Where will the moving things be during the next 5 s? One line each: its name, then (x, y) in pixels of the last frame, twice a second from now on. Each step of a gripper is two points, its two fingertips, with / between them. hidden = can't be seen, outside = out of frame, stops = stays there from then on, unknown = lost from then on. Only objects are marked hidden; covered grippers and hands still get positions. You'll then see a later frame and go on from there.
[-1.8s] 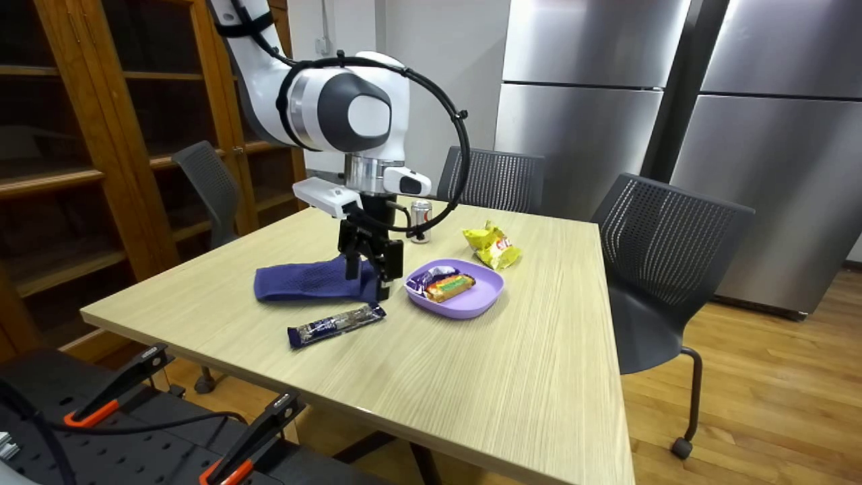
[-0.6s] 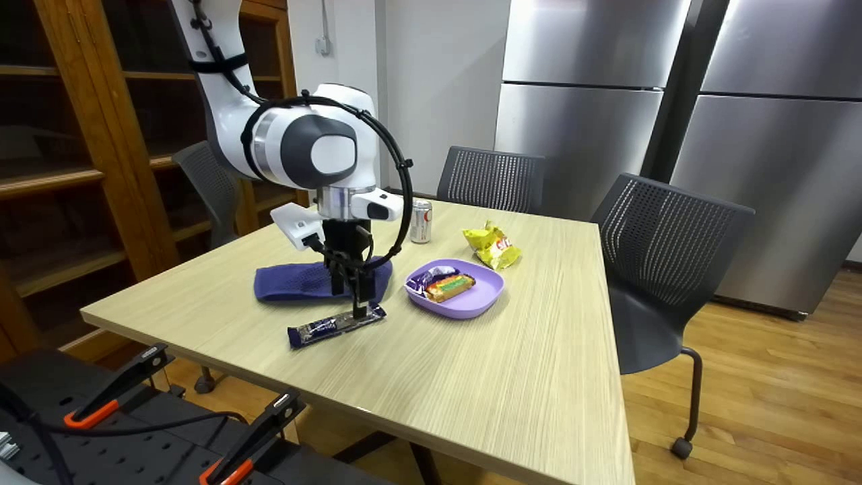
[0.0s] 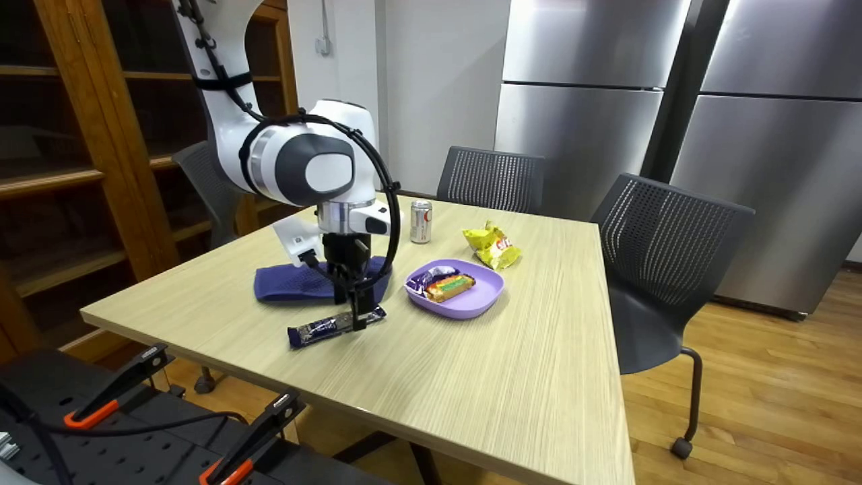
dark-wrapped snack bar: (337, 325) (337, 325) (338, 325) (341, 321) (353, 309) (373, 295) (402, 282) (432, 274) (448, 275) (462, 280) (468, 284)
gripper: (360, 327)/(339, 304) (357, 330)/(342, 312) (352, 327)/(346, 320) (356, 326)/(351, 319) (367, 313)/(362, 306) (388, 298)/(381, 292) (418, 281)/(410, 276) (450, 274)/(441, 269) (465, 275)/(456, 270) (477, 280)/(468, 276) (482, 285)/(473, 281)

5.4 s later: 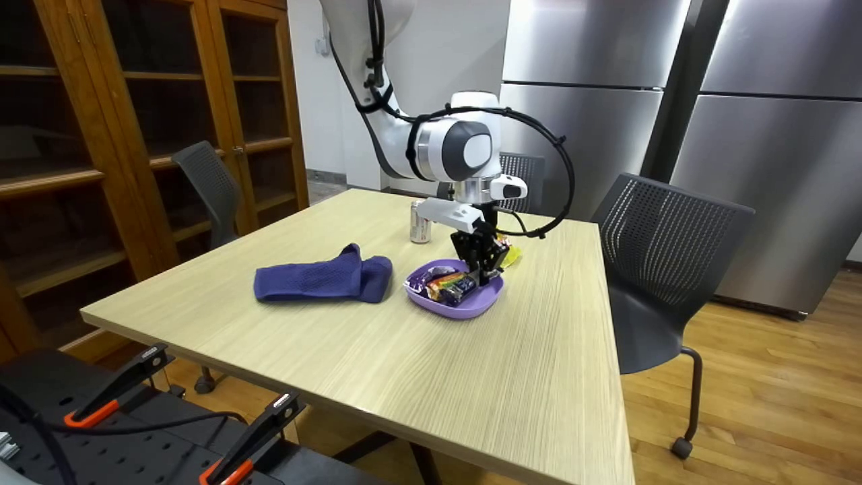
gripper: (484, 285)/(475, 282) (485, 287)/(476, 283) (495, 288)/(472, 281) (503, 286)/(468, 276) (504, 279)/(469, 269) (495, 271)/(459, 260) (472, 260)/(437, 249) (450, 257)/(413, 246) (445, 260)/(408, 248) (445, 261)/(408, 249) (438, 261)/(400, 251)

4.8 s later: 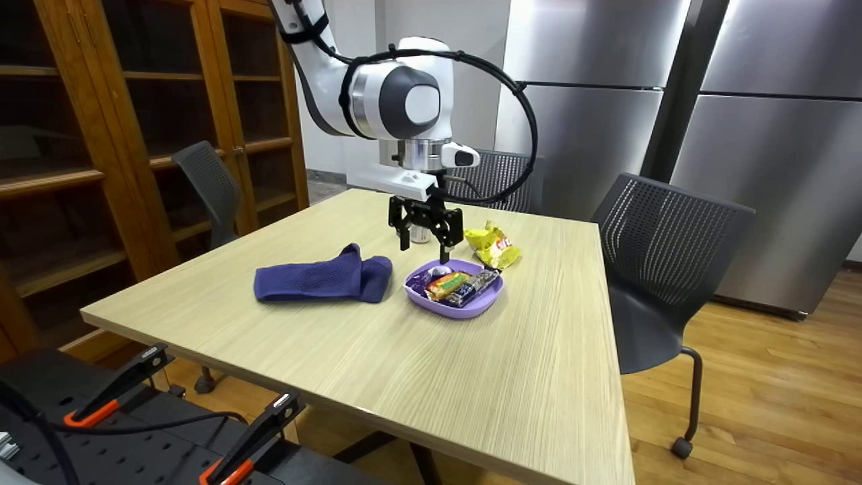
gripper: (443, 262)/(406, 251) (429, 259)/(391, 248) (410, 259)/(371, 245) (389, 261)/(347, 245) (377, 270)/(334, 252) (365, 282)/(322, 263) (367, 288)/(324, 269) (364, 285)/(323, 266) (359, 281)/(319, 263) stops

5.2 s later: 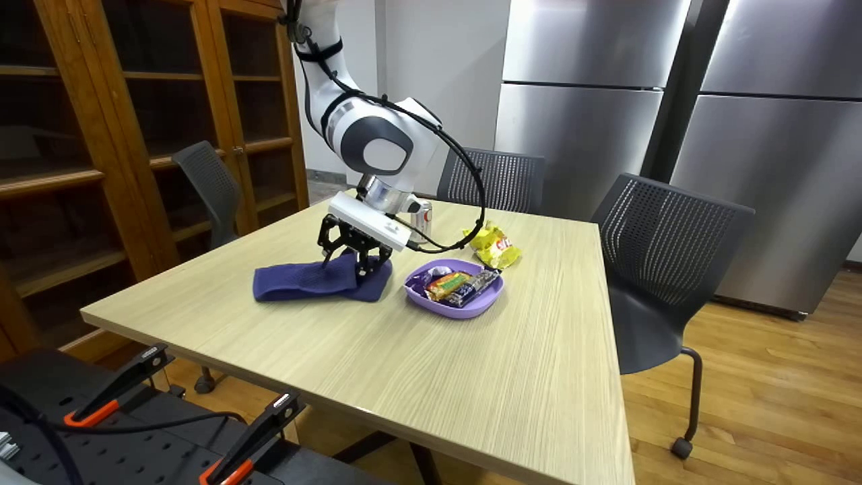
dark blue towel: (326, 279) (323, 279) (325, 276) (329, 270) (342, 271) (353, 271) (362, 270) (378, 269) (392, 269) (409, 269) (421, 269)
gripper: (352, 280)/(324, 268) (340, 277)/(336, 275) (344, 274)/(343, 274) (347, 252)/(346, 251) (359, 248)/(358, 248) (381, 245)/(379, 245) (393, 237)/(391, 236) (411, 236)/(409, 236) (428, 239)/(427, 238) (450, 239)/(448, 238) (465, 239)/(463, 238)

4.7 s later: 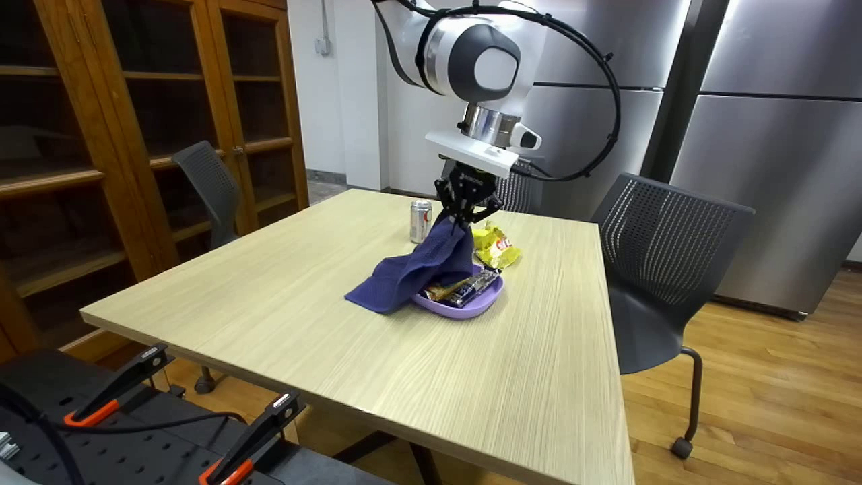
dark blue towel: (418, 268) (424, 271) (430, 273) (435, 275) stops
gripper: (458, 238)/(456, 237) (470, 240)/(468, 240) (480, 241)/(478, 241) (481, 254)/(474, 251) (498, 257)/(465, 247) (501, 260)/(458, 246) (481, 276)/(442, 255) (467, 294)/(436, 265) (462, 299)/(438, 264) (461, 296)/(438, 260) (455, 292)/(439, 267)

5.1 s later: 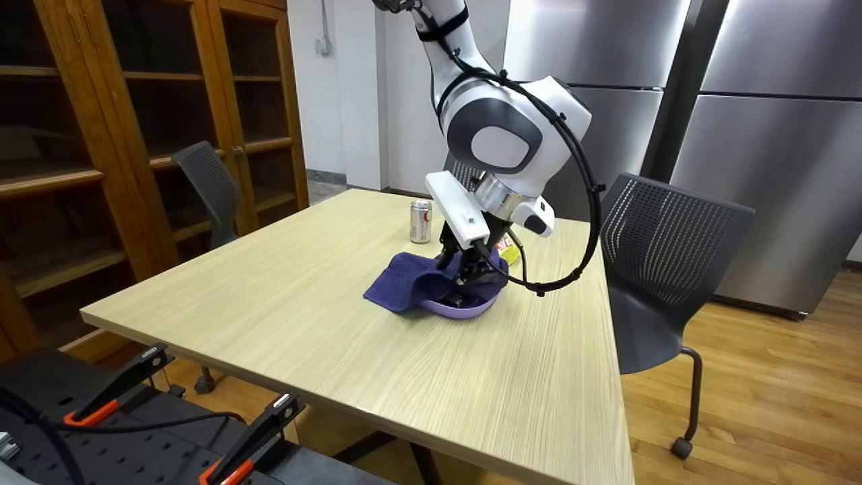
dark blue towel: (436, 280) (436, 280) (436, 280) (438, 279) (442, 278) (445, 287) (448, 297) (451, 306) (448, 308) (454, 314) (461, 319)
gripper: (453, 290)/(440, 270) (447, 280)/(447, 280) (450, 276)/(450, 276) (457, 262)/(457, 261) (475, 259)/(475, 259) (489, 260)/(489, 260) (499, 268)/(499, 268) (502, 274)/(502, 274) (492, 278)/(492, 278) (495, 285)/(482, 271) (503, 284)/(467, 250)

